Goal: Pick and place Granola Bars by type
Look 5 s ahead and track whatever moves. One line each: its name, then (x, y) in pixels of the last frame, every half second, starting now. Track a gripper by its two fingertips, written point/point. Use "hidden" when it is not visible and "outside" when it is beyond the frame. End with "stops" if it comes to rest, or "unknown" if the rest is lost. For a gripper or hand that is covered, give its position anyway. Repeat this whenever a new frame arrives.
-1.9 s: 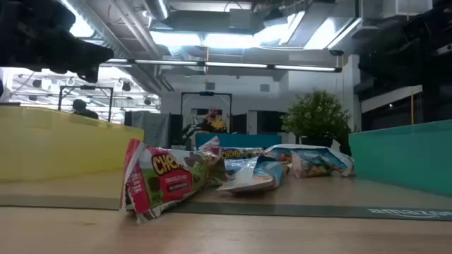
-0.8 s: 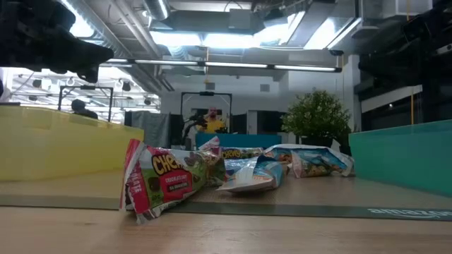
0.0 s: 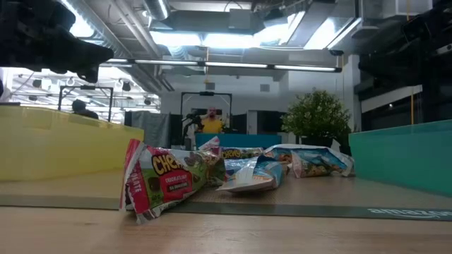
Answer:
robot's left gripper: (113, 56)/(113, 56) (113, 56)/(113, 56) (114, 56)/(113, 56) (122, 41)/(122, 41) (123, 37)/(123, 36) (122, 30)/(122, 30) outside outside (190, 51)/(193, 35) (177, 116)/(187, 93) (172, 144)/(182, 130)
robot's right gripper: (363, 60)/(361, 61) (365, 42)/(363, 44) outside outside outside outside outside outside outside stops

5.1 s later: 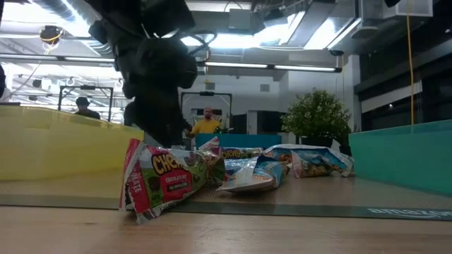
red and green Chewy granola bar: hidden hidden hidden (177, 143) (192, 95) (218, 14) (150, 7) (122, 19) (94, 31) (72, 72) (53, 115)
robot's left gripper: (170, 147)/(180, 135) (184, 165)/(194, 156) (174, 172)/(181, 169) (174, 172)/(175, 171) (197, 104)/(197, 104) (245, 26)/(245, 25) outside outside (106, 32)/(106, 31) (85, 76)/(85, 76) (67, 125)/(67, 125)

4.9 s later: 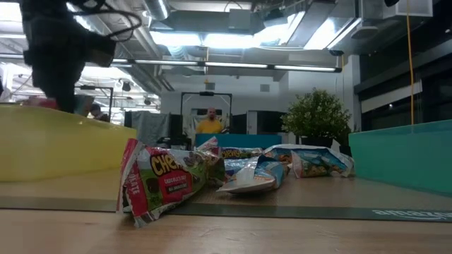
red and green Chewy granola bar: (56, 110) (40, 133) hidden hidden hidden hidden hidden hidden hidden hidden hidden
robot's left gripper: (71, 118)/(71, 118) (54, 140)/(54, 140) (48, 148)/(49, 148) (49, 149)/(51, 147) (51, 149)/(55, 147) (93, 116)/(97, 110) outside outside outside (237, 15)/(238, 6) (246, 73)/(245, 68)

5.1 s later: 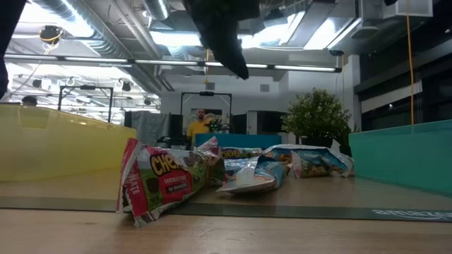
red and green Chewy granola bar: (231, 152) (231, 152) (231, 152) (229, 154) (228, 153) (217, 120) (241, 72) (222, 20) hidden (131, 3) (104, 16)
robot's left gripper: (246, 79)/(244, 75) (238, 117)/(231, 116) (234, 144)/(224, 147) (226, 156)/(216, 160) (223, 157)/(220, 158) (203, 123)/(202, 123) (235, 75)/(234, 75) (220, 22)/(220, 22) outside outside (106, 12)/(106, 11)

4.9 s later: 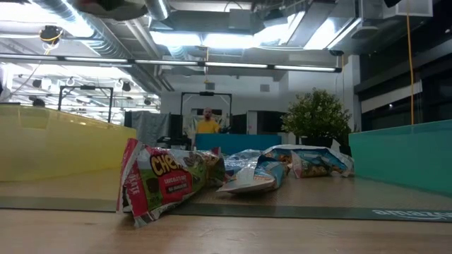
red and green Chewy granola bar: (112, 7) (74, 49) (38, 80) (12, 116) (6, 142) (6, 151) (6, 157) stops
robot's left gripper: (108, 9)/(108, 9) (74, 57)/(74, 57) (32, 87)/(32, 86) (12, 118)/(12, 118) outside (7, 119)/(1, 114) (88, 58)/(86, 48) outside outside (157, 21)/outside (158, 90)/(162, 46)

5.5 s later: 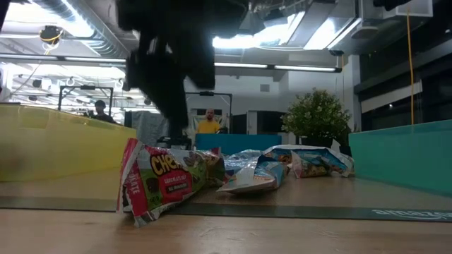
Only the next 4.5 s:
red and green Chewy granola bar: (169, 179) (169, 179) (168, 175) (189, 110) (235, 33) (215, 5) (148, 6) (106, 16) (58, 67) (35, 102)
robot's left gripper: (185, 132)/(205, 102) (178, 181)/(199, 176) (173, 194)/(183, 192) (207, 143)/(211, 138) (252, 17)/(255, 11) (215, 33)/(216, 30) (147, 7)/(148, 6) (108, 20)/(109, 19) (67, 79)/(68, 78) (45, 104)/(45, 103)
robot's right gripper: outside outside outside/(381, 1) outside/(381, 1) outside/(381, 1) outside/(381, 1) outside outside outside outside

